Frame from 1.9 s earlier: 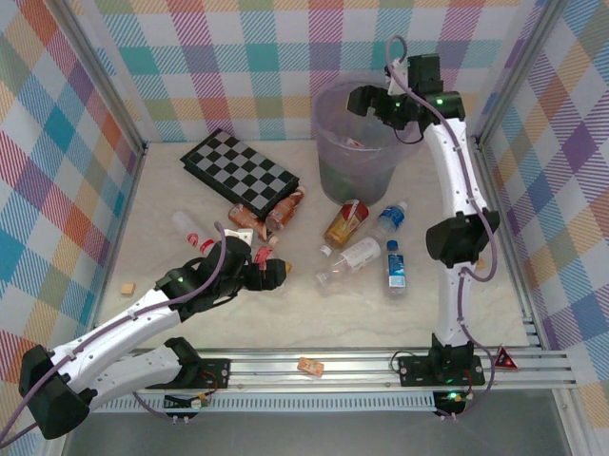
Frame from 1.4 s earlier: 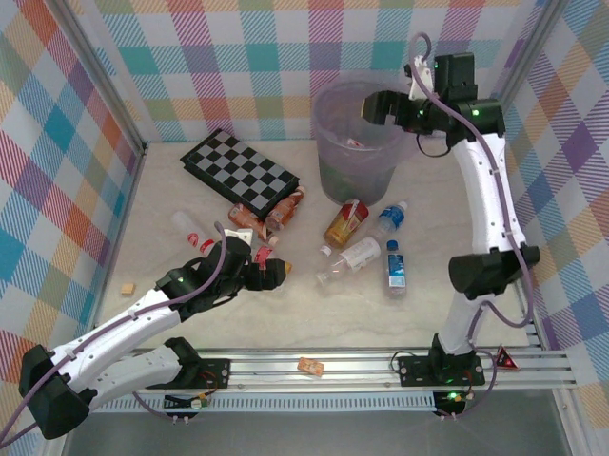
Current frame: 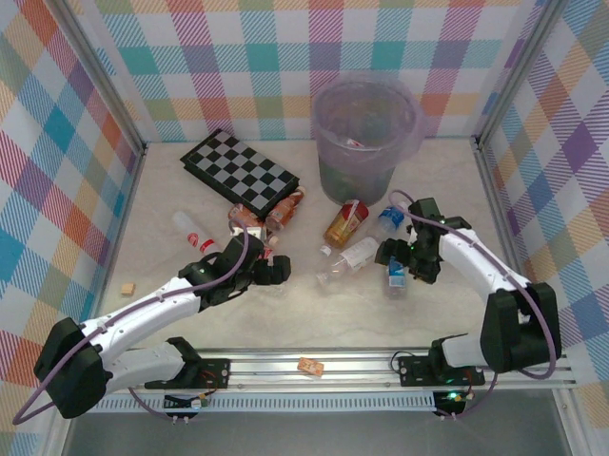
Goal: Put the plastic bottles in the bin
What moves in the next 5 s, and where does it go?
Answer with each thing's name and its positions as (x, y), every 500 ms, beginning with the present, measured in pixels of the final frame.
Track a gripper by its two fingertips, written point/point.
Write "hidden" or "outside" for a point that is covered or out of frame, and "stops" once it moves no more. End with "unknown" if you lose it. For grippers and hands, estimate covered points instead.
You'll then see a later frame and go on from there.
translucent bin with purple liner: (364, 136) (364, 136) (364, 136) (364, 136) (364, 136) (364, 136) (364, 136) (368, 134) (388, 127) (397, 127) (398, 127)
clear bottle with red label and white cap: (354, 144) (354, 144) (354, 144) (354, 144) (354, 144) (354, 144) (354, 144) (354, 144) hidden (392, 126) (392, 126)
small water bottle with blue cap: (396, 270) (399, 269) (403, 269) (405, 257) (406, 196) (407, 136) (398, 114) (383, 116) hidden (381, 125) (381, 125)
robot's left gripper: (250, 263)/(283, 263) (250, 263)/(283, 263) (250, 263)/(283, 263) (250, 262)/(282, 262) (249, 262)/(282, 262) (247, 263)/(280, 262) (245, 268)/(277, 267) (244, 270)/(276, 269) stops
robot's right gripper: (382, 263)/(413, 276) (377, 267)/(406, 279) (385, 267)/(405, 274) (395, 259)/(413, 266) (409, 206)/(427, 210) (401, 132)/(418, 135) (386, 103)/(400, 107) (374, 117)/(388, 120) (367, 117)/(390, 121) (370, 112)/(395, 116) (389, 113)/(425, 118)

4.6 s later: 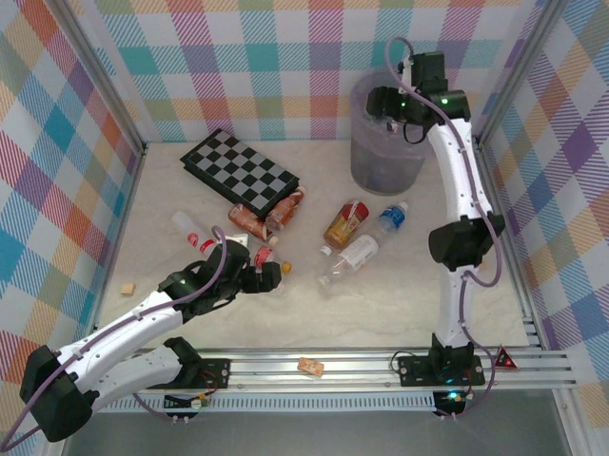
blue-label bottle with white cap: (388, 221) (388, 221) (388, 221) (388, 221) (391, 221) (394, 220) (402, 208) (412, 191) (422, 174) (425, 131) (421, 100)
robot's right gripper: (372, 104)/(399, 109) (390, 137)/(426, 143) (385, 206)/(415, 220) (377, 213)/(402, 232) (379, 218)/(397, 233) (383, 223)/(396, 234) (388, 222)/(401, 232) (399, 213)/(415, 222) (411, 191)/(429, 198) (419, 150)/(437, 158) (407, 92)/(424, 99)

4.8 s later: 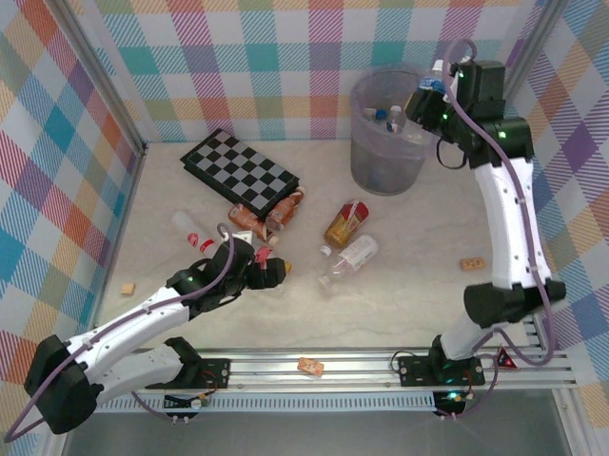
blue-label bottle with white cap: (424, 102) (417, 99) (417, 101) (410, 105) (408, 114) (405, 123) stops
robot's right gripper: (415, 105)/(433, 113) (407, 91)/(423, 99) (407, 102)/(421, 110) (399, 99)/(420, 110) (397, 91)/(422, 105) (409, 80)/(440, 95) (396, 164)/(427, 182) (356, 206)/(387, 222) (338, 219)/(367, 233) (333, 219)/(359, 231) (334, 218)/(353, 227)

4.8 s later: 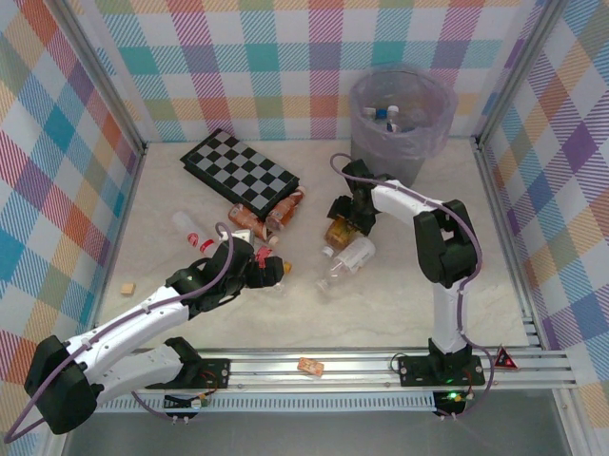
translucent bin with purple liner: (398, 127) (398, 127) (398, 127) (398, 127) (397, 127) (396, 126) (396, 125) (396, 125) (396, 125) (389, 136) (383, 154)
small water bottle with blue cap: (381, 125) (381, 125) (381, 125) (381, 125) (381, 125) hidden hidden (380, 123) (380, 123) (374, 132) (365, 151)
bottle with gold and red label: (345, 227) (342, 220) (344, 210) (377, 149) (398, 108) (402, 95) (404, 85) (404, 97) (395, 109) (394, 124) (386, 142)
clear bottle with white label: (347, 263) (357, 274) (369, 294) (379, 315) (385, 329) (385, 331) stops
robot's right gripper: (334, 220)/(355, 230) (333, 214)/(351, 223) (335, 202)/(354, 210) (351, 133)/(374, 139) (398, 102)/(416, 114) (400, 88)/(416, 102) (403, 72)/(418, 86) (402, 87)/(417, 99) (387, 105)/(404, 115) (384, 121)/(400, 133) (378, 131)/(397, 142)

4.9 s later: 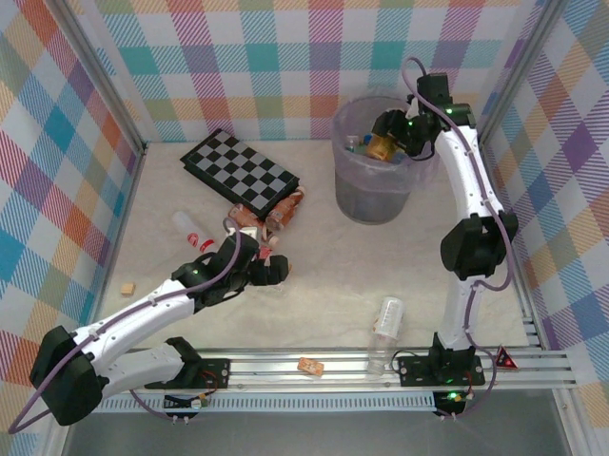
clear bottle with white label: (386, 334) (386, 334) (386, 334) (386, 334) (386, 334) (386, 335) (385, 335) (381, 316) (381, 238) (380, 161) (399, 114)
robot's left gripper: (249, 264)/(281, 263) (247, 263)/(279, 262) (246, 263)/(279, 263) (252, 256)/(285, 258) (259, 252)/(292, 255) (260, 253)/(292, 256) (260, 254)/(292, 256) (260, 254)/(292, 256) (247, 249)/(280, 248) (237, 254)/(269, 251) (228, 256)/(262, 252)
robot's right gripper: (378, 133)/(396, 145) (377, 125)/(407, 140) (394, 129)/(431, 139) (412, 206)/(454, 213) (399, 285)/(439, 294) (373, 315)/(409, 326) (368, 320)/(396, 331) (369, 309)/(390, 317) (361, 245)/(383, 251) (365, 152)/(388, 156) (393, 81)/(418, 86)

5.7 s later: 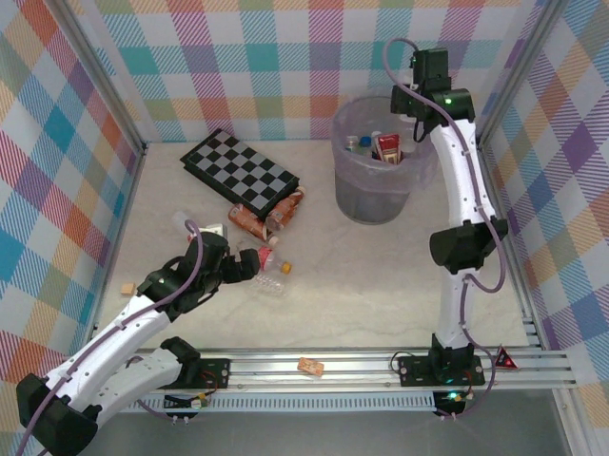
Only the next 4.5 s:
clear bottle with white label: (410, 113) (406, 123) (406, 126) (409, 127) (411, 128) stops
robot's left gripper: (217, 262)/(251, 257) (217, 262)/(251, 257) (217, 262)/(251, 256) (217, 263)/(251, 256) (214, 265)/(248, 259) (215, 267)/(249, 260) (207, 270)/(240, 258) (193, 267)/(220, 247) (204, 262)/(221, 247) (209, 254)/(217, 247)
robot's right gripper: (400, 99)/(424, 100) (397, 119)/(421, 117) (389, 121)/(425, 118) (397, 102)/(438, 100) (394, 91)/(418, 90) (389, 98)/(413, 97) (389, 92)/(427, 91) (356, 143)/(390, 136) (363, 167)/(395, 159) (355, 187)/(382, 180)

